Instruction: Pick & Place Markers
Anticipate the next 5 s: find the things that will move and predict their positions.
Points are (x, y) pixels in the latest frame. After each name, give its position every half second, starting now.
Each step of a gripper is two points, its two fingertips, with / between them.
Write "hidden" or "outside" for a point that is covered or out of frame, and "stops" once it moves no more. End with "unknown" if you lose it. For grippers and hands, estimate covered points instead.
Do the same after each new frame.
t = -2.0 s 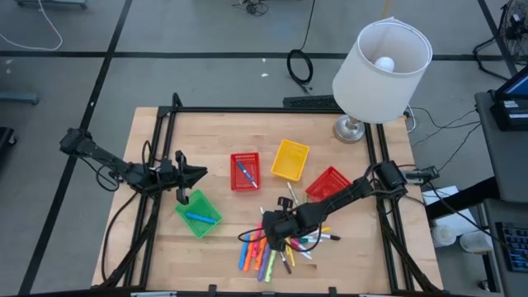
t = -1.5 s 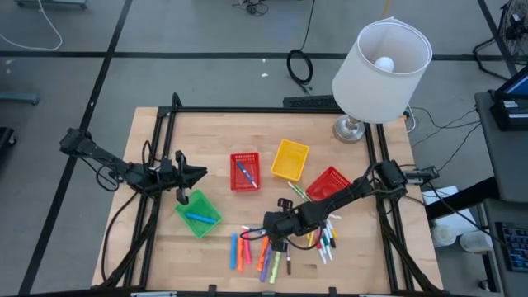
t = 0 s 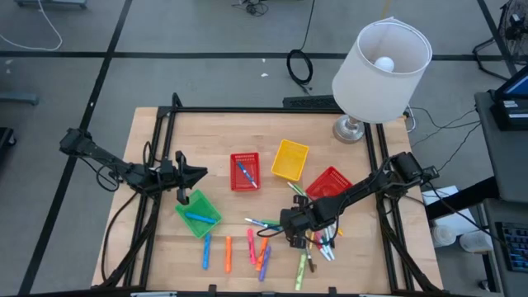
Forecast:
green pen: (276, 223) (274, 218) (272, 199) (283, 168) (288, 154) (288, 160) stops
blue and white pen: (262, 224) (262, 224) (263, 221) (264, 217) (265, 214) stops
robot's right gripper: (290, 227)/(290, 221) (287, 219)/(288, 217) (279, 211)/(280, 209) (292, 166)/(293, 165) (290, 163)/(291, 162) (289, 164)/(293, 162) (287, 178)/(289, 172) (317, 218)/(317, 215) (342, 226)/(342, 226) (338, 235)/(340, 226) (335, 232)/(338, 224)

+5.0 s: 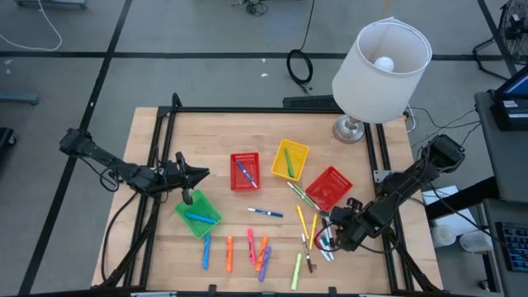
white marker with yellow cap: (335, 227) hidden hidden hidden hidden hidden hidden (328, 192) stops
robot's right gripper: (335, 232)/(338, 224) (336, 226)/(337, 224) (334, 225)/(335, 224) (330, 228)/(330, 226) (332, 190)/(332, 189) (333, 189)/(333, 188) (330, 190)/(328, 183) (318, 198)/(317, 195) (337, 222)/(337, 222) (342, 211)/(342, 211) (337, 206)/(337, 206)

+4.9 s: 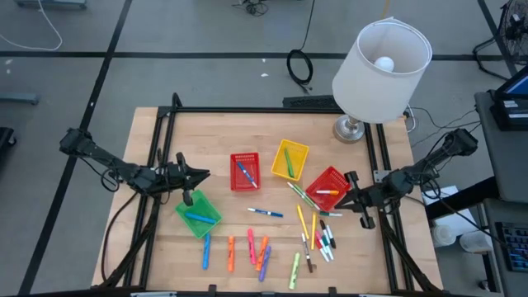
blue highlighter: (206, 252) (206, 252) (206, 252) (206, 252) (206, 252) (206, 252) hidden hidden hidden (217, 225) (218, 180)
robot's left gripper: (210, 171)/(210, 174) (205, 162)/(205, 163) (221, 201)/(221, 201) (196, 243)/(196, 243) (210, 260)/(211, 261) (200, 258)/(216, 262) (199, 253)/(215, 257) (208, 258)/(213, 260) (211, 259)/(214, 261) (215, 232)/(218, 234) (225, 181)/(226, 185)

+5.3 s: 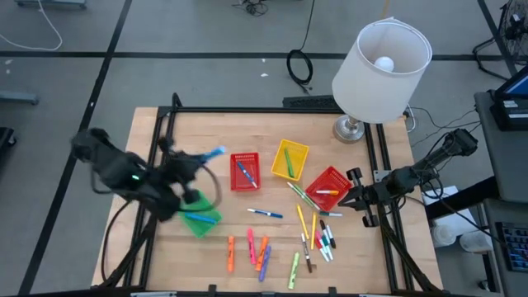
blue highlighter: (205, 157) (186, 189) (190, 210) (191, 214) hidden (191, 209) stops
robot's left gripper: (206, 155)/(207, 159) (183, 189)/(184, 192) (185, 198)/(183, 201) (183, 203)/(181, 205) (186, 200)/(181, 211) (193, 191)/(193, 192) (199, 194)/(199, 194) (200, 184)/(200, 184) (210, 186)/(210, 186) (203, 183)/(203, 183) (204, 185)/(204, 186)
robot's right gripper: (341, 203)/(341, 203) (337, 207)/(337, 207) (335, 208)/(335, 208) (335, 208)/(335, 208) (336, 207)/(336, 207) (336, 207)/(336, 207) (335, 208)/(335, 208) (330, 205)/(330, 205) (328, 201)/(328, 201) (327, 200)/(327, 200) (317, 199)/(317, 199)

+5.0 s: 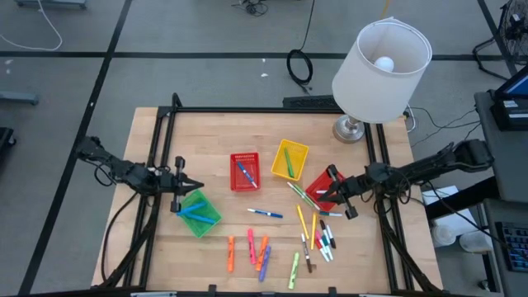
robot's left gripper: (204, 185)/(204, 186) (204, 184)/(204, 185) (204, 181)/(204, 182) (203, 178)/(203, 180) (203, 173)/(203, 175) stops
robot's right gripper: (317, 199)/(317, 199) (307, 198)/(307, 198) (288, 211)/(288, 211) (288, 215)/(288, 215) (282, 211)/(282, 211) (271, 214)/(271, 214) (268, 214)/(268, 212) (265, 215)/(266, 206) (266, 220)/(268, 207) (271, 219)/(272, 210) (271, 214)/(271, 213)

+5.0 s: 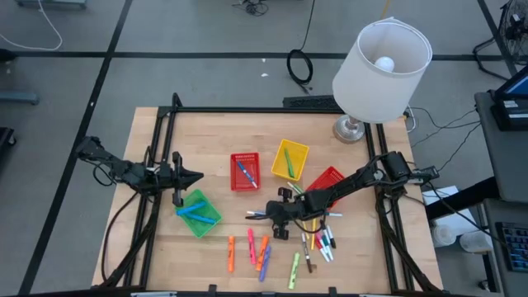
blue and white pen: (265, 214) (256, 198) (248, 182) (241, 169) (243, 171) stops
robot's left gripper: (203, 174)/(203, 176) (203, 174)/(203, 176) (203, 174)/(203, 175) (202, 173)/(202, 175) (202, 173)/(202, 175) (202, 173)/(202, 175) (203, 174)/(203, 176) (203, 174)/(203, 175) (202, 167)/(203, 168) (202, 167)/(203, 168) (201, 162)/(201, 163)
robot's right gripper: (271, 214)/(271, 213) (262, 213)/(262, 212) (250, 180)/(250, 179) (244, 173)/(245, 173) (244, 175)/(246, 172) (243, 181)/(245, 176) (294, 205)/(294, 203) (310, 202)/(310, 202) (309, 198)/(309, 198) (318, 185)/(318, 185) (316, 193)/(316, 193)

